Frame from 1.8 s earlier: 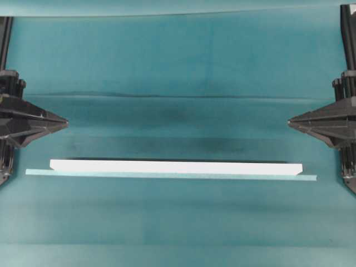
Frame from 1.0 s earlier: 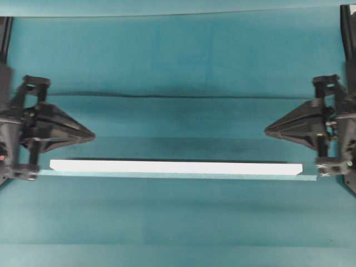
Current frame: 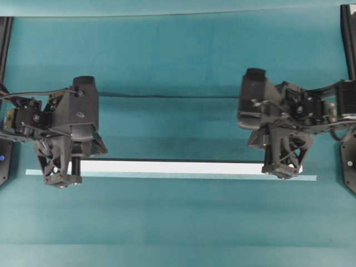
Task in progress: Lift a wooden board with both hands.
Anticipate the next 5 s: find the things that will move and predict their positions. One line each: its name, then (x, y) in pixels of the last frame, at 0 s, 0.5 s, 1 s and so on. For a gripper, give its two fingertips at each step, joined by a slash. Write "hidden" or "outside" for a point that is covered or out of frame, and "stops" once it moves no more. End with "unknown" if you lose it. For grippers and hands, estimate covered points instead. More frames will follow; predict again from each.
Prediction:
long white wooden board: (176, 167) (176, 167) (176, 167) (176, 167) (176, 167) (176, 167) (177, 166) (176, 158) (173, 148) (173, 136) (174, 124)
left gripper: (107, 146)/(107, 152) (109, 134)/(109, 171) (114, 139)/(114, 175) (118, 145)/(118, 178) (121, 151)/(121, 180) (119, 158)/(119, 174) (119, 159)/(119, 171) (115, 153)/(115, 165) (107, 142)/(107, 155) (98, 129)/(98, 144) (89, 117)/(89, 133)
right gripper: (248, 141)/(248, 145) (241, 135)/(240, 173) (238, 141)/(237, 177) (235, 147)/(235, 180) (233, 154)/(233, 181) (234, 160)/(234, 176) (235, 161)/(234, 172) (237, 152)/(237, 164) (240, 142)/(240, 155) (247, 130)/(247, 144) (255, 118)/(254, 134)

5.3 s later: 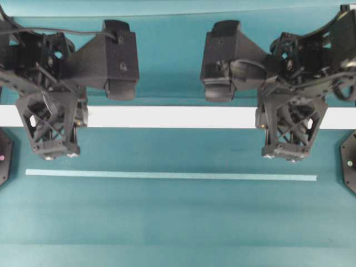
long white wooden board: (174, 117) (175, 117) (176, 117) (177, 121) (175, 137) (174, 149) (175, 160) (177, 164) (177, 167) stops
left gripper: (85, 110)/(85, 127) (88, 110)/(88, 127) (91, 110)/(91, 126) (97, 114)/(97, 130) (109, 130)/(109, 145) (111, 142)/(111, 155) (116, 153)/(116, 165) (118, 158)/(118, 170) (119, 161)/(119, 173) (119, 162)/(119, 175) (119, 159)/(119, 176)
right gripper: (259, 111)/(259, 128) (260, 111)/(259, 128) (260, 111)/(259, 128) (258, 115)/(257, 131) (247, 131)/(246, 146) (238, 144)/(238, 157) (233, 155)/(233, 167) (234, 158)/(233, 170) (233, 161)/(232, 173) (233, 163)/(232, 176) (233, 160)/(233, 177)

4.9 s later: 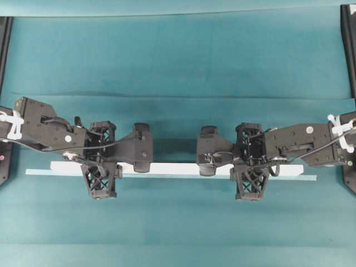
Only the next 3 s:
left gripper: (119, 160)/(119, 176) (119, 158)/(119, 176) (120, 147)/(120, 177) (120, 136)/(120, 175) (118, 122)/(116, 161) (106, 110)/(103, 150) (86, 89)/(81, 133)
right gripper: (234, 161)/(233, 177) (232, 157)/(231, 179) (229, 146)/(228, 177) (225, 132)/(224, 171) (237, 115)/(237, 153) (269, 97)/(272, 138) (290, 88)/(293, 131)

